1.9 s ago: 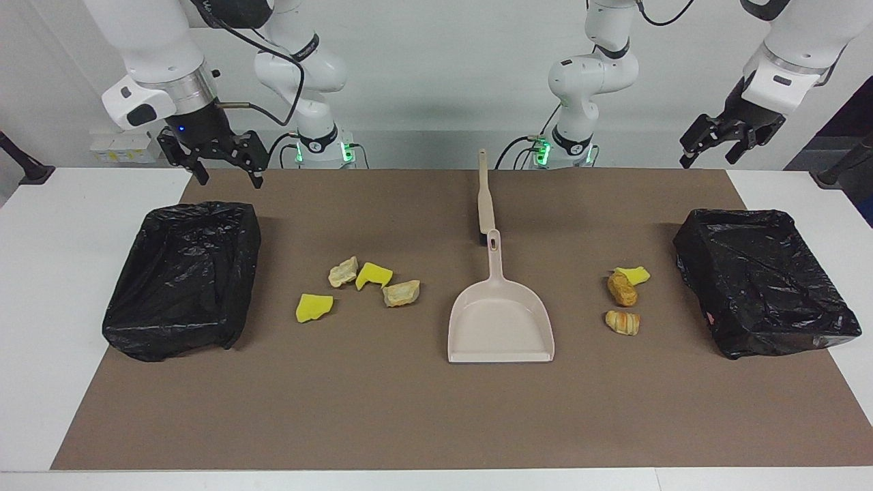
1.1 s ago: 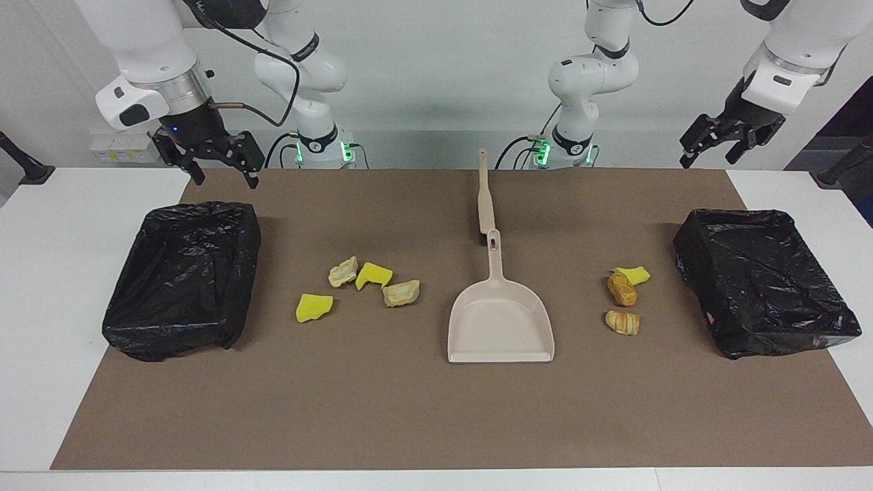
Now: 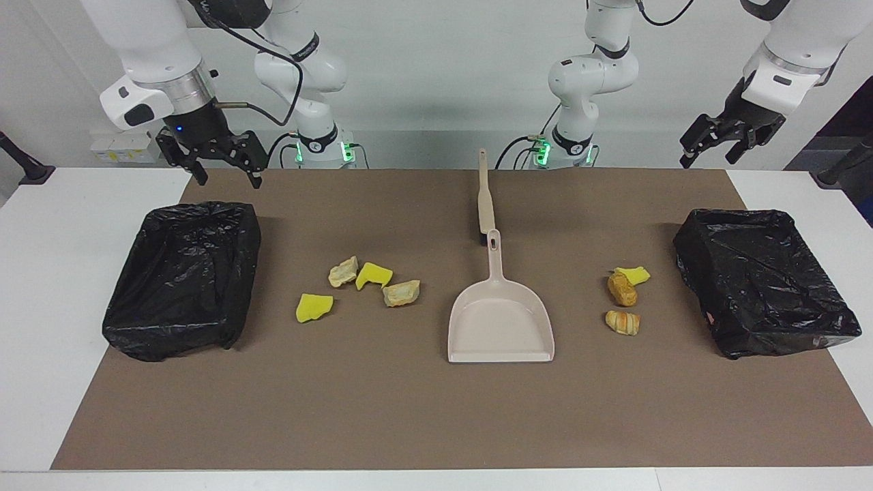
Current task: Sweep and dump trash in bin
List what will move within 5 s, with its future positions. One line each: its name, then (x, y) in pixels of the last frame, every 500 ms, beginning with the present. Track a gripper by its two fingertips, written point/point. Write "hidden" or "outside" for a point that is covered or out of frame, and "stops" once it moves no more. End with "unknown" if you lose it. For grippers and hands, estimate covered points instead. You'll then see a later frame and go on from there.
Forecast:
robot's left gripper: (687, 165)/(730, 160) (687, 165)/(730, 160) (687, 165)/(730, 160) (687, 165)/(730, 160) (687, 165)/(730, 160) (687, 165)/(730, 160) (687, 165)/(730, 160) (687, 165)/(730, 160) (686, 164)/(729, 159) (679, 161)/(722, 157) (648, 152)/(691, 149)
robot's right gripper: (206, 182)/(256, 186) (208, 183)/(258, 186) (211, 183)/(261, 186) (255, 186)/(306, 187) (359, 233)/(407, 236) (435, 261)/(478, 263) (477, 268)/(512, 269) (483, 273)/(508, 273) (491, 272)/(507, 271) (493, 270)/(506, 269) (484, 270)/(496, 266)

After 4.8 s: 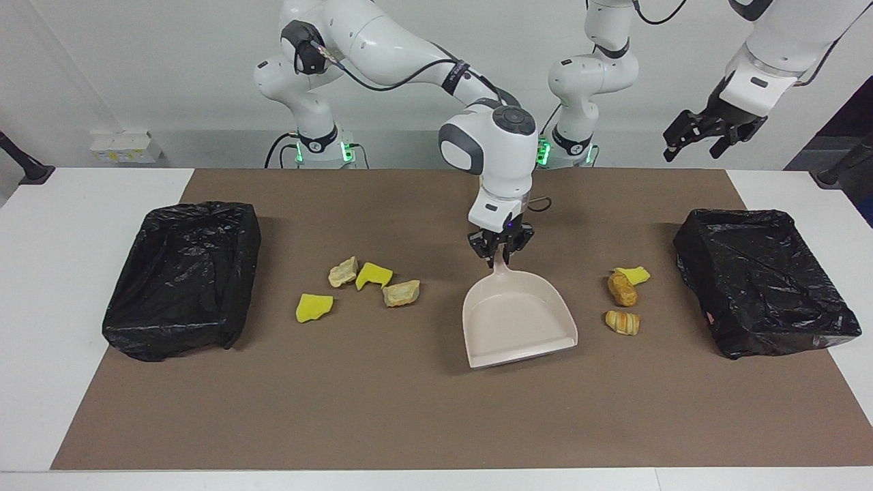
beige dustpan: (517, 314) (509, 316) (491, 313) (476, 310) (472, 307) (472, 302) (483, 295) stops
beige hand brush with black bristles: (484, 202) hidden hidden (484, 202) (484, 202) (484, 202) (484, 202) (484, 202) (498, 206) (546, 215) (615, 228)
robot's left gripper: (667, 157)/(710, 154) (615, 147)/(657, 146) (544, 165)/(582, 165) (492, 169)/(526, 170) (467, 174)/(499, 176) (464, 173)/(496, 175) (463, 175)/(494, 177) (468, 177)/(489, 179) (483, 180)/(492, 180) (526, 178)/(536, 177) (606, 196)/(616, 195)
robot's right gripper: (490, 266)/(503, 264) (466, 279)/(476, 272) (444, 290)/(449, 279) (425, 299)/(427, 287) (425, 297)/(424, 286) (433, 295)/(432, 284) stops

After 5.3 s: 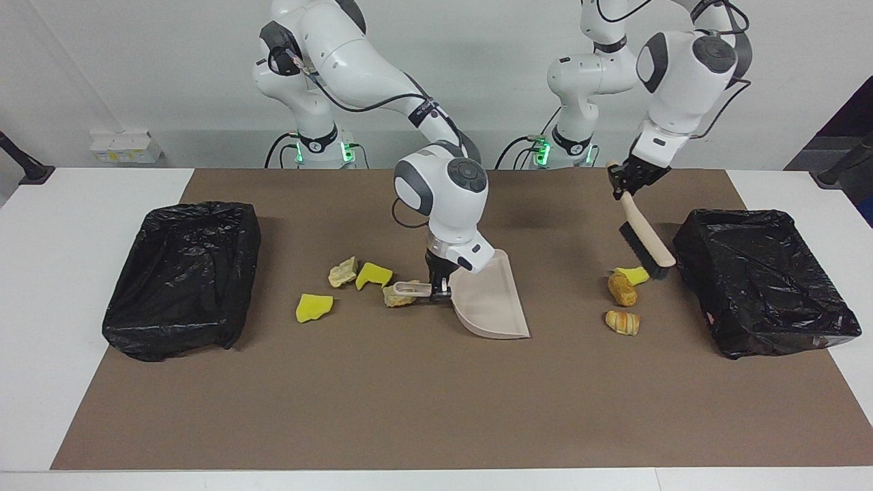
beige hand brush with black bristles: (642, 236) (660, 266) (628, 269) (580, 277) (541, 269) (553, 271) (620, 290) (621, 315) (599, 308) (550, 271) (523, 255)
yellow and green sponge piece: (632, 276) (632, 276) (608, 270) (556, 281) (516, 288) (506, 293) (508, 291) (510, 289) (509, 288) (502, 282) (491, 276)
golden brown bread roll: (622, 289) (622, 289) (608, 293) (571, 310) (544, 324) (539, 326) (542, 322) (542, 321) (535, 316) (506, 299) (485, 296)
orange striped pastry: (622, 322) (622, 322) (622, 322) (589, 336) (578, 338) (578, 338) (578, 338) (578, 338) (569, 331) (532, 305) (514, 301)
robot's left gripper: (648, 202)/(657, 200) (643, 232)/(652, 231) (611, 238)/(620, 236) (557, 249)/(565, 247) (519, 240)/(528, 240) (546, 223)/(556, 225) (624, 257)/(635, 259) (614, 280)/(625, 283) (580, 263)/(590, 266) (551, 231)/(561, 235) (524, 222)/(533, 226)
robot's right gripper: (434, 301)/(432, 290) (435, 300)/(434, 289) (440, 295)/(438, 284) stops

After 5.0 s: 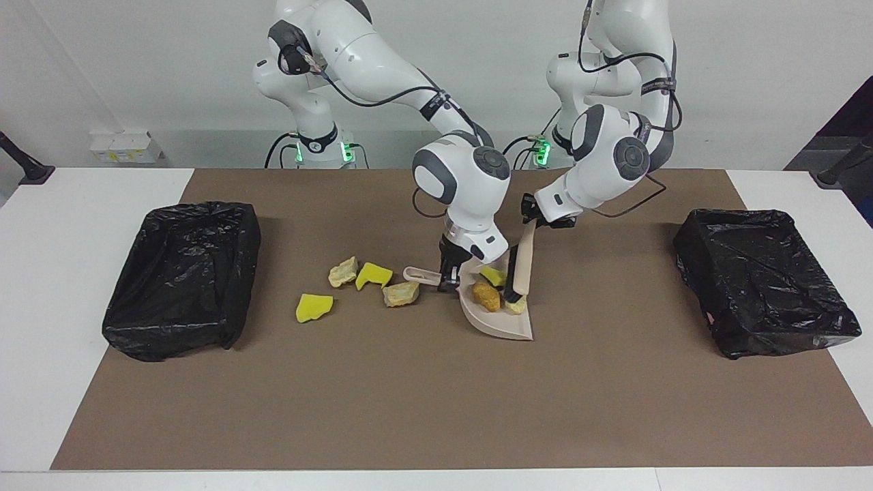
beige dustpan: (488, 295) (484, 297) (467, 300) (437, 290) (347, 271) (215, 254) (166, 251) (161, 254) (156, 247) (144, 242) (145, 239)
beige hand brush with black bristles: (522, 256) (533, 239) (558, 218) (538, 208) (511, 198) (497, 206) (493, 212) stops
yellow and green sponge piece: (491, 276) (490, 281) (475, 284) (446, 273) (359, 254) (227, 238) (181, 237) (184, 241) (199, 238) (206, 241) (225, 244)
golden brown bread roll: (486, 296) (482, 300) (464, 301) (434, 292) (345, 275) (208, 261) (163, 255) (175, 262) (215, 262) (203, 268) (201, 269)
orange striped pastry: (514, 301) (509, 300) (494, 303) (465, 293) (376, 273) (239, 256) (199, 252) (204, 259) (223, 275) stops
robot's left gripper: (526, 222)/(535, 226) (535, 202)/(543, 207) (551, 180)/(561, 182) (506, 165)/(516, 165) (486, 176)/(495, 175) (482, 183)/(491, 183) (480, 187)/(492, 186) (473, 189)/(505, 186) (507, 200)/(540, 194) (561, 203)/(596, 198) (604, 198)/(642, 190)
robot's right gripper: (442, 291)/(442, 281) (436, 295)/(436, 284) (416, 298)/(416, 287) (343, 279)/(345, 267) (213, 268)/(218, 255) (124, 249)/(131, 238) (97, 247)/(102, 236) (94, 247)/(97, 235) (100, 232)/(102, 220) (92, 221)/(93, 207) (80, 213)/(83, 200)

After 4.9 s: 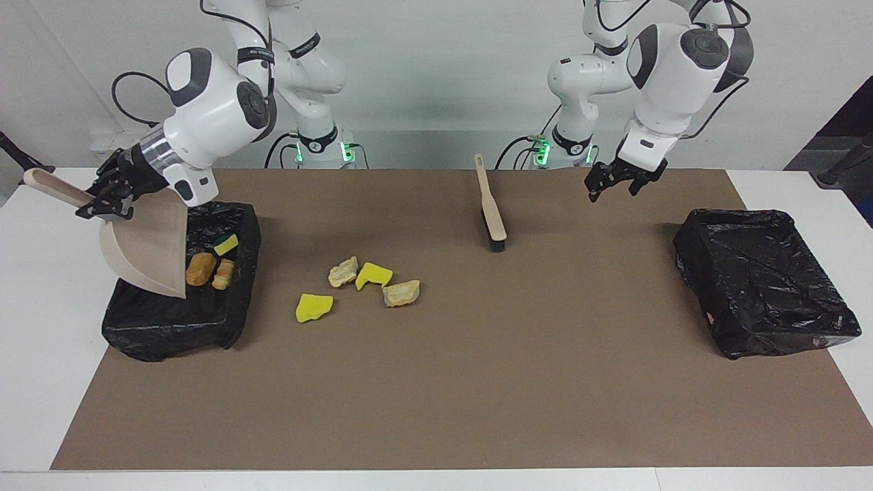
beige dustpan: (139, 237) (166, 245) (222, 271) (326, 294) (395, 329) (472, 346) (512, 339) stops
robot's left gripper: (593, 200)/(630, 193) (644, 201)/(682, 192) (654, 206)/(693, 199) (641, 207)/(681, 202) (629, 209)/(669, 204) (648, 213)/(686, 206) (655, 210)/(693, 202) (671, 196)/(710, 188) (678, 192)/(717, 183) (686, 181)/(725, 172) (688, 180)/(727, 171)
robot's right gripper: (82, 215)/(84, 201) (97, 216)/(104, 205) (159, 235)/(171, 226) (283, 253)/(296, 248) (391, 286)/(405, 284) (468, 301)/(481, 300) (497, 287)/(510, 286) (498, 289)/(513, 288) (498, 271)/(534, 268) (493, 224)/(528, 223) (472, 195)/(502, 192)

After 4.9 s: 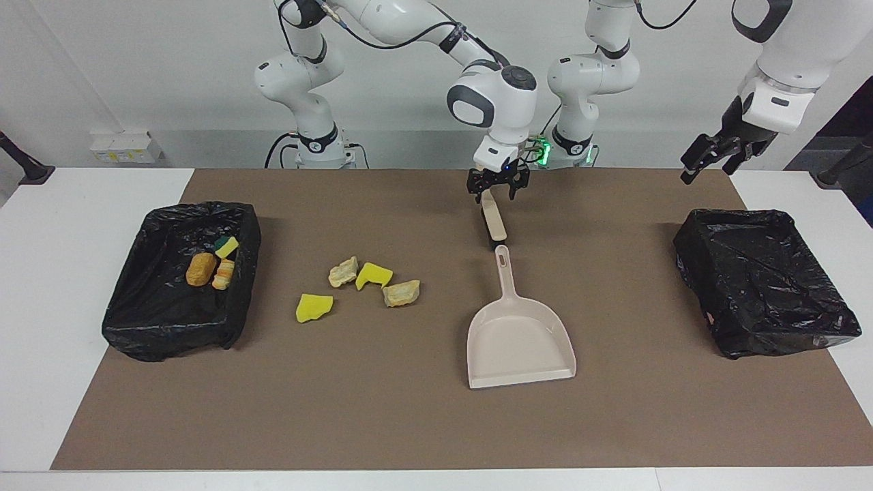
beige hand brush with black bristles: (491, 211) (491, 211) (491, 211) (492, 209) (469, 202) (413, 202) (369, 217) (351, 231) (364, 247) (379, 279) (376, 299)
pale bread chunk: (342, 271) (342, 271) (342, 271) (342, 271) (342, 271) (342, 271) (342, 271) (346, 272) (358, 279) (379, 311) (391, 334)
notched yellow sponge piece: (374, 276) (374, 276) (374, 276) (374, 276) (374, 276) (374, 276) (374, 276) (376, 276) (385, 277) (400, 294) (405, 306)
pale bread chunk: (401, 293) (401, 293) (401, 293) (401, 293) (401, 293) (401, 293) (401, 293) (401, 293) (405, 295) (422, 305) (430, 311)
robot's left gripper: (688, 180)/(727, 171) (688, 180)/(727, 171) (688, 180)/(727, 171) (688, 180)/(727, 171) (688, 180)/(727, 171) (688, 180)/(727, 171) (688, 180)/(727, 171) (644, 195)/(688, 191) (535, 240)/(577, 241) (492, 268)/(529, 270) (491, 266)/(528, 268)
robot's right gripper: (479, 202)/(509, 199) (469, 177)/(497, 173) (471, 174)/(494, 171) (478, 174)/(486, 173) (468, 166)/(477, 166) (415, 162)/(424, 165) (374, 185)/(382, 190) (369, 195)/(377, 200) (390, 211)/(398, 216) (414, 250)/(422, 254) (392, 250)/(401, 254)

